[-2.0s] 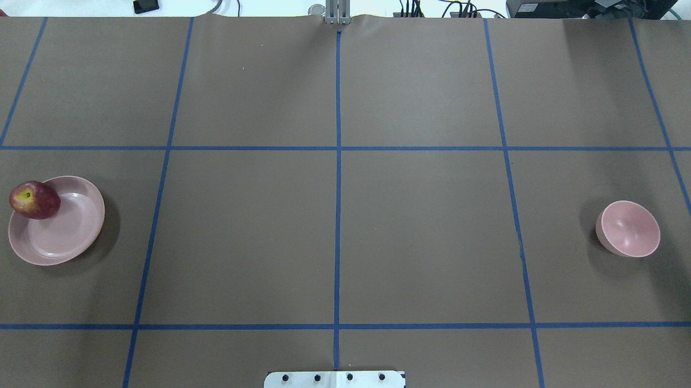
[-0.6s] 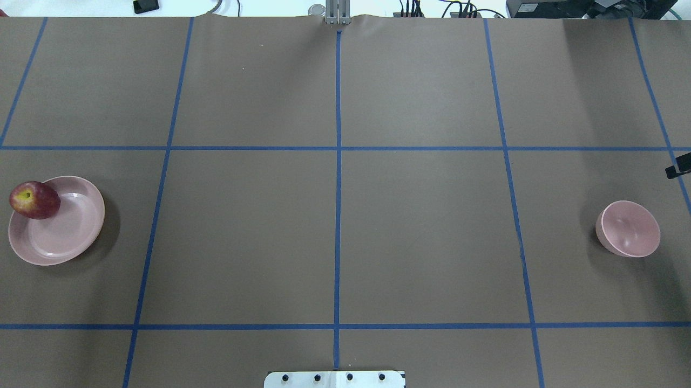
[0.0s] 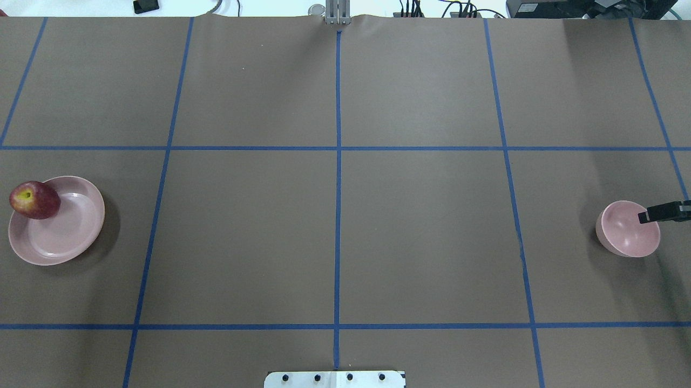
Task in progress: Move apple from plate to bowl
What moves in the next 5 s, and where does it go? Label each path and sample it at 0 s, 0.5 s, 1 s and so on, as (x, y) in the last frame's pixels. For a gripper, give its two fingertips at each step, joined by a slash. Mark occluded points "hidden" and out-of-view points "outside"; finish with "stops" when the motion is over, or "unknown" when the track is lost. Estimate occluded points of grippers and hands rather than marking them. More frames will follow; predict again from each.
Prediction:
small pink bowl: (628, 228) (628, 228) (600, 202) (536, 167) (442, 168) (362, 187) (352, 195) (342, 203) (335, 208) stops
robot's right gripper: (640, 222)/(674, 220) (647, 229)/(656, 228) (626, 207)/(627, 207) (557, 168)/(559, 168) (460, 172)/(461, 172) (383, 194)/(384, 195) (359, 211)/(361, 211) (346, 205)/(374, 211) (371, 154)/(413, 165) (468, 114)/(510, 116) (600, 117)/(641, 110)

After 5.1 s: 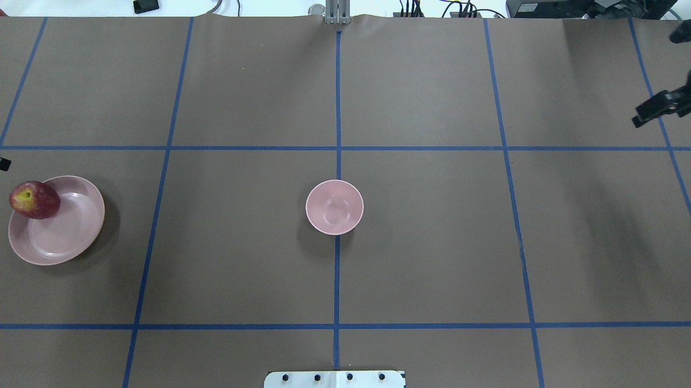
red apple: (35, 200) (35, 200) (35, 200) (34, 200) (34, 200) (38, 200) (48, 198) (74, 188) (140, 185) (221, 188) (290, 197)
robot's left gripper: outside/(5, 165) outside/(33, 180) (12, 181)/(48, 195) (12, 188)/(48, 202) (15, 192)/(50, 206) (24, 198)/(56, 211) (40, 194)/(67, 207) (63, 185)/(92, 192) (130, 185)/(160, 189) (210, 192)/(244, 192) (276, 205)/(313, 202)
robot's right gripper: (631, 122)/(671, 113) outside outside outside outside outside outside outside stops

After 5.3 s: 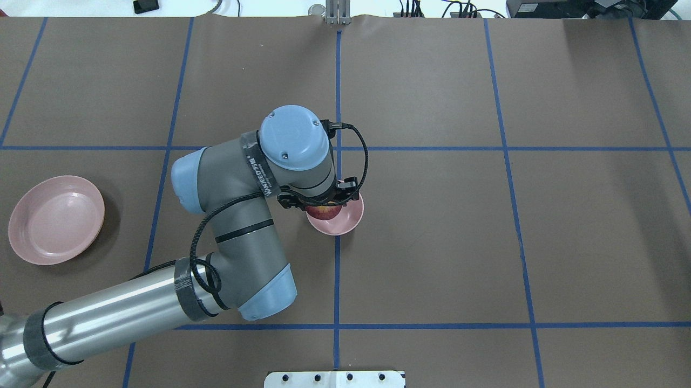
red apple: (324, 202) (334, 210) stops
robot's left gripper: (303, 205)/(339, 201) (321, 215)/(356, 212) (318, 216)/(359, 213) (315, 213)/(357, 210) (229, 199)/(273, 204) (86, 168)/(130, 180) outside outside outside outside outside

